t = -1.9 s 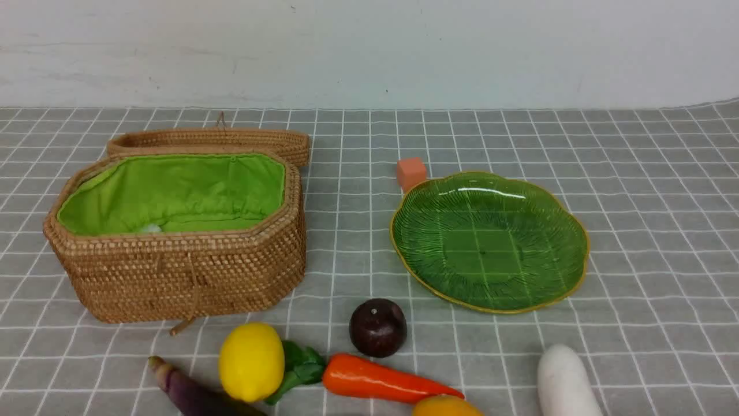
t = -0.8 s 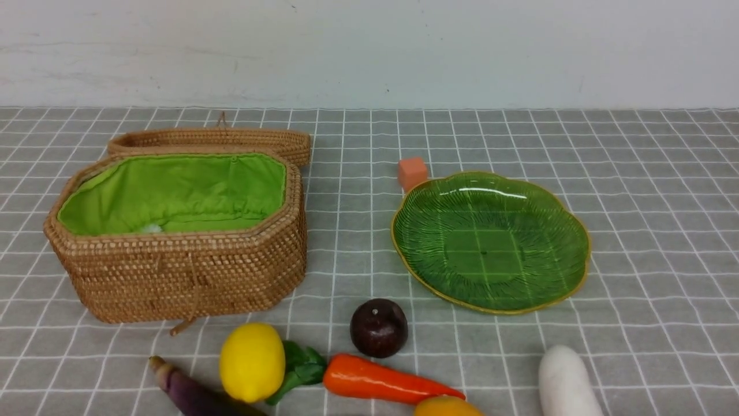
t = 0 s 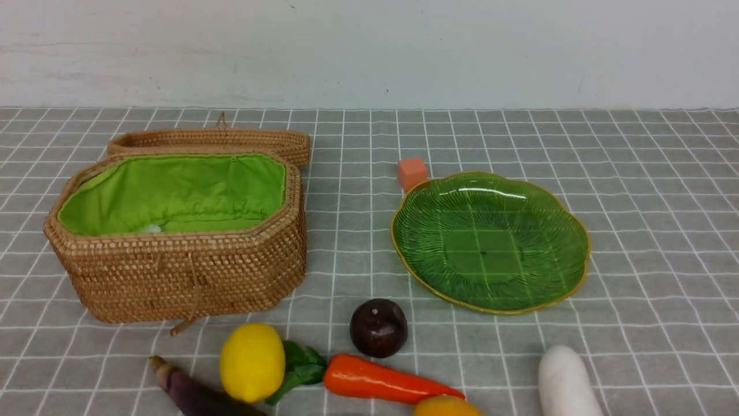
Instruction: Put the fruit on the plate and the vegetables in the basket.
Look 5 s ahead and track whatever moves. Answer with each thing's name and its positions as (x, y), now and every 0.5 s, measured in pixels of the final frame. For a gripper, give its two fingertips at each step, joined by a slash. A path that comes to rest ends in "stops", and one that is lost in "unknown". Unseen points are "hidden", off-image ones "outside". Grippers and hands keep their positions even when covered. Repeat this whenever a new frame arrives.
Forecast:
purple eggplant: (208, 400) (208, 400) (208, 400) (209, 401) (208, 399) (204, 259) (193, 251) (182, 244) (176, 239) hidden hidden
yellow lemon: (252, 362) (252, 362) (252, 362) (255, 363) (247, 363) (244, 365) (244, 365) (244, 365) (240, 367) (229, 371) (224, 371)
robot's left gripper: outside outside (98, 394)/(136, 350) outside/(217, 378) (186, 410)/(211, 383) (168, 258)/(193, 228) (132, 182)/(151, 152) (125, 188)/(159, 151) (72, 158)/(134, 145) (188, 319)/(258, 325) (203, 360)/(257, 366)

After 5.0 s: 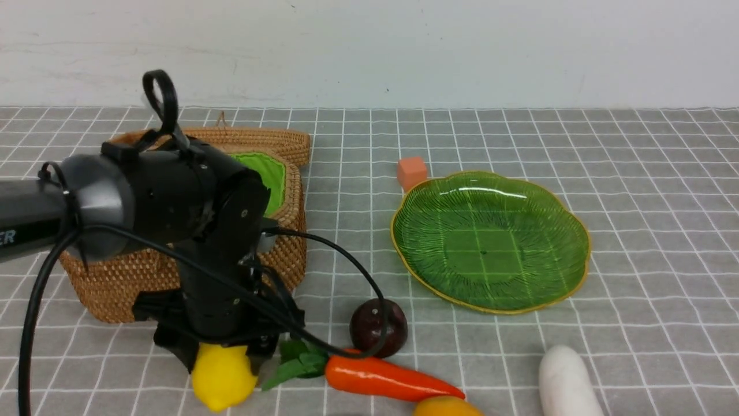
yellow lemon: (224, 371) (249, 297) (416, 202) (441, 214) (466, 226) (491, 238) (498, 237) (506, 236) (493, 239) (466, 241) (465, 239)
robot's left gripper: (203, 360)/(257, 366) (216, 284)/(278, 284) (390, 202)/(441, 195) (428, 236)/(474, 234) (423, 245)/(476, 240) (391, 140)/(440, 138) (138, 235)/(141, 235) outside outside outside outside

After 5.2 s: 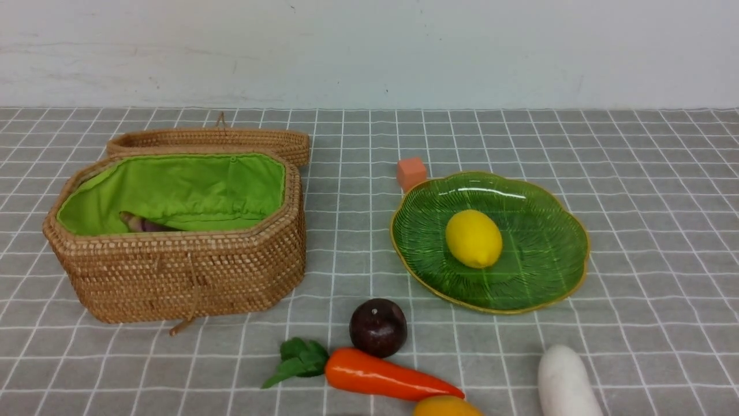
yellow lemon: (473, 238) (471, 240) (463, 241) (454, 241) (456, 242) (458, 242) (462, 242) stops
white radish: (569, 393) (569, 393) (568, 393) (565, 393) (563, 393) (568, 393) (568, 378) (516, 336) (392, 289) (268, 242) (194, 214)
robot's right gripper: outside outside outside outside outside (594, 336)/(631, 331) (540, 408)/(587, 404) (489, 261)/(529, 256) (222, 105)/(256, 94) (187, 107)/(229, 94) (220, 123)/(262, 94)

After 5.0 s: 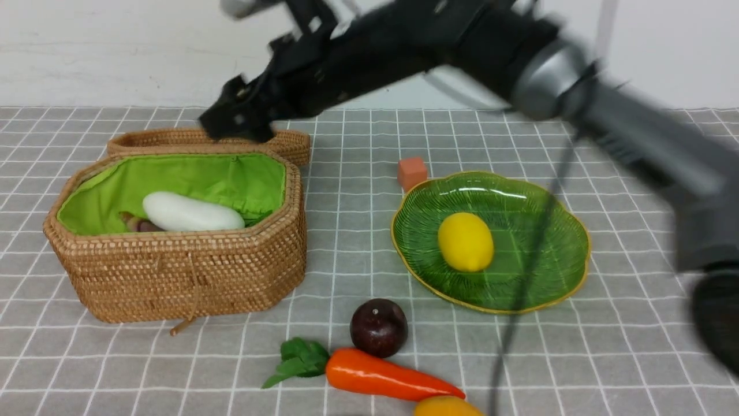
orange mango: (451, 414) (451, 414) (451, 414) (451, 415) hidden (516, 218) (523, 223) (521, 228) hidden (522, 229) (525, 226)
dark purple plum: (379, 327) (379, 327) (379, 327) (379, 327) (379, 327) (379, 327) (379, 327) (378, 328) (376, 329) (387, 308) (497, 266)
robot's right gripper: (213, 124)/(256, 96) (371, 321)/(392, 272) (427, 415)/(470, 376) outside outside/(467, 399) (504, 214)/(545, 215) (502, 221)/(550, 220) (420, 267)/(464, 247) (353, 327)/(401, 307) (359, 342)/(400, 322) (490, 244)/(534, 242)

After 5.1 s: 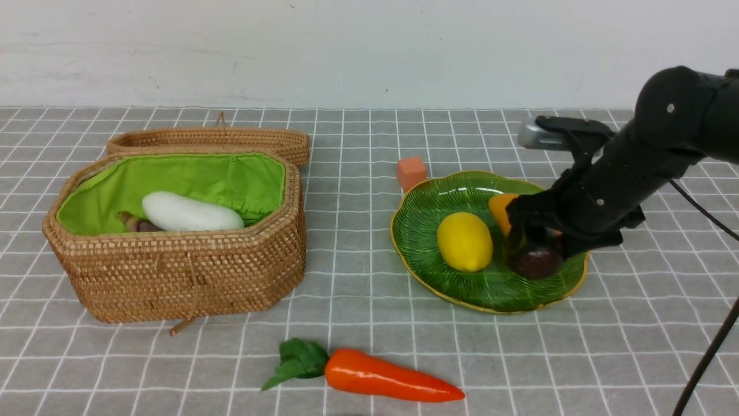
dark purple plum: (535, 253) (513, 277) stops
carrot with green leaves: (371, 374) (371, 374) (372, 371) (369, 363) (236, 152) (202, 101) (184, 144) (162, 196) (144, 238) stops
robot's right gripper: (508, 250)/(552, 250) (505, 247)/(558, 247) (366, 337)/(388, 301) (358, 389)/(369, 361) (223, 185)/(244, 160) (183, 116)/(208, 97) (106, 142)/(148, 101) (378, 153)/(378, 153) (514, 220)/(514, 220) (542, 227)/(543, 226) outside

